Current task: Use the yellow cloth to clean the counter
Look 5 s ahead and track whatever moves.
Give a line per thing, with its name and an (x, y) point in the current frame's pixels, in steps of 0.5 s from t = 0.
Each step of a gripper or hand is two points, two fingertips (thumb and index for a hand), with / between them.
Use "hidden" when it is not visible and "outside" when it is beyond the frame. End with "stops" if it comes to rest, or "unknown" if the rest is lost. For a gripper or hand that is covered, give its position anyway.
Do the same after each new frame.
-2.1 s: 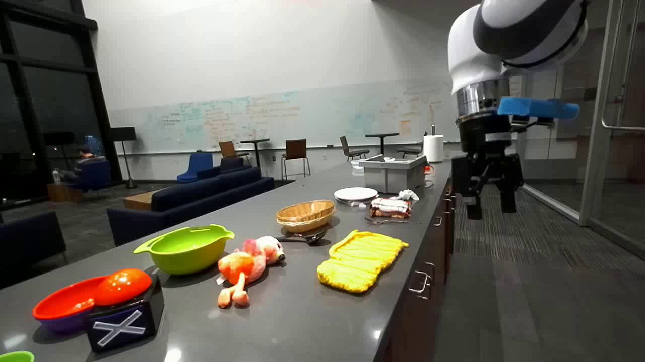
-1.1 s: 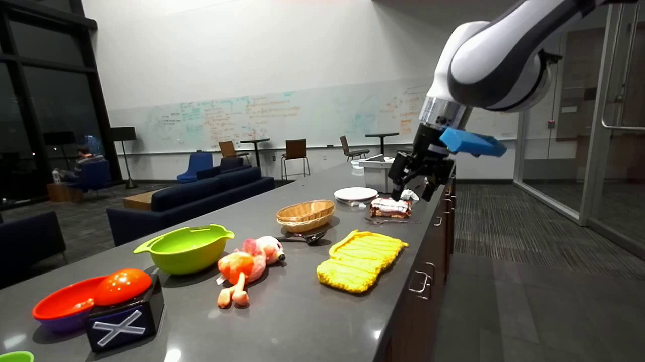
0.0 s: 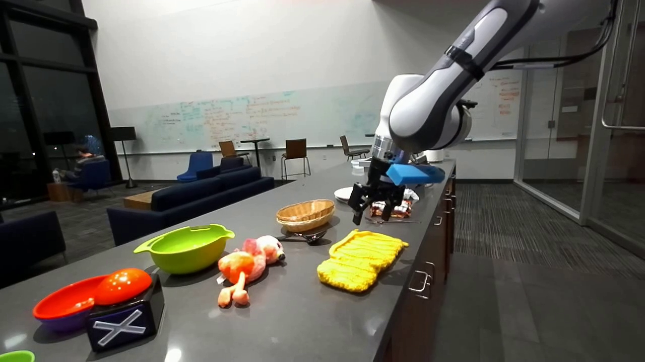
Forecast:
yellow knitted cloth: (361, 260) (361, 260) (361, 260) (361, 260) (361, 260) (361, 260) (361, 261) (360, 261) (358, 258) (353, 248) (353, 233)
gripper: (383, 221)/(357, 224) (387, 222)/(361, 228) (382, 235)/(360, 241) (375, 237)/(358, 249) (373, 235)/(358, 248) (374, 244)/(359, 258) (375, 250)/(360, 263) (371, 253)/(360, 261) (363, 256)/(361, 258) (357, 250)/(355, 251) (356, 217)/(354, 217)

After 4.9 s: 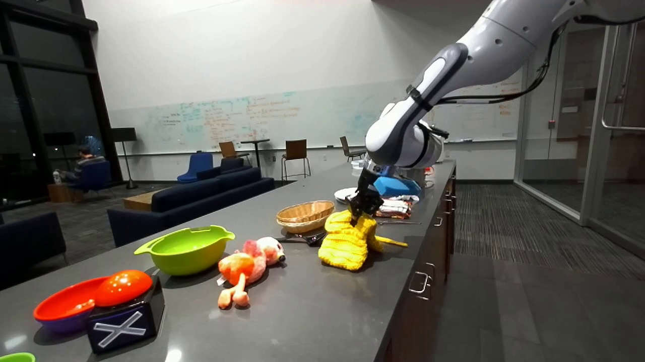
yellow knitted cloth: (350, 240) (364, 214) (384, 198) (411, 199) (445, 209) (447, 226) (437, 238) (429, 242) (429, 248) (425, 253) (425, 257)
gripper: (356, 226)/(354, 226) (365, 197)/(363, 196) (385, 181)/(382, 180) (411, 182)/(409, 181) (445, 194)/(442, 193) (448, 215)/(445, 214) (424, 224)/(422, 223) (417, 231)/(414, 230) (418, 237)/(415, 235) (409, 246)/(406, 245) (413, 250)/(410, 248)

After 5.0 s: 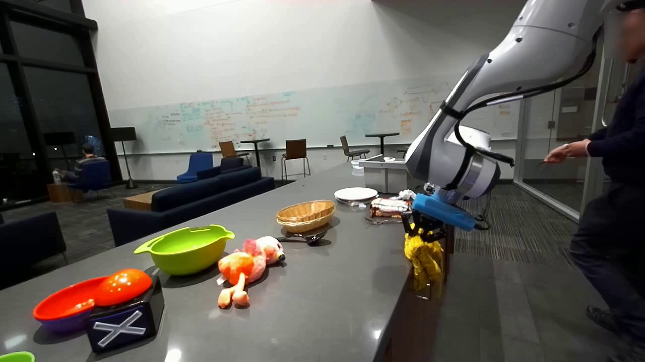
yellow knitted cloth: (425, 257) (435, 256) (432, 249) (414, 235) (395, 224) (398, 231) (395, 239) (387, 250) (378, 260) (377, 254) (386, 238)
human hand on the left: (550, 157)/(543, 162) outside outside outside outside outside outside outside outside outside (516, 137)/(509, 137)
human hand on the right: (564, 148)/(557, 154) (512, 148)/(507, 152) outside outside outside outside outside outside outside (637, 130)/(640, 136) (583, 129)/(577, 133)
gripper: (413, 250)/(410, 248) (429, 244)/(426, 242) (423, 237)/(420, 235) (399, 220)/(396, 218) (389, 207)/(387, 206) (404, 223)/(401, 222) (404, 244)/(401, 243) (389, 263)/(385, 263) (378, 278)/(375, 278) (390, 254)/(387, 254) (401, 229)/(398, 229)

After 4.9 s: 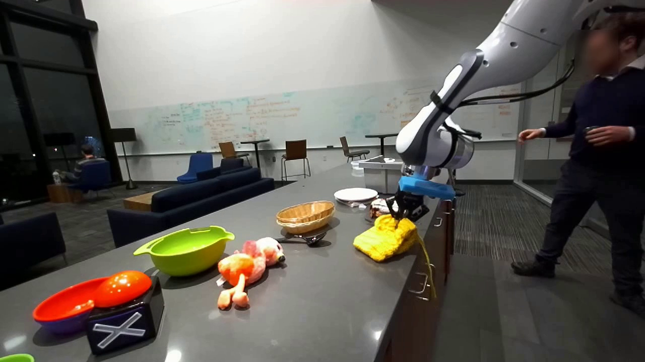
yellow knitted cloth: (387, 237) (382, 240) (377, 244) (371, 248) (367, 248) (369, 235) (367, 232) (365, 236) (367, 237) (377, 238) (377, 238)
human hand on the left: (526, 138)/(519, 139) (452, 128)/(445, 129) outside outside outside outside (457, 144)/(453, 146) outside (471, 127)/(468, 129) (493, 164)/(489, 170) (539, 165)/(534, 172)
human hand on the right: (592, 129)/(586, 133) (528, 131)/(522, 135) (506, 129)/(500, 133) (488, 126)/(481, 130) (465, 121)/(459, 124) (447, 116)/(443, 118) outside outside (461, 120)/(456, 122) (537, 125)/(533, 129) (639, 127)/(635, 131)
gripper: (400, 231)/(397, 231) (395, 235)/(392, 234) (383, 259)/(380, 258) (379, 259)/(375, 259) (383, 243)/(380, 243) (380, 223)/(377, 222) (373, 219)/(370, 218) (374, 220)/(358, 218) (369, 212)/(342, 210) (346, 210)/(318, 203) (352, 196)/(323, 193)

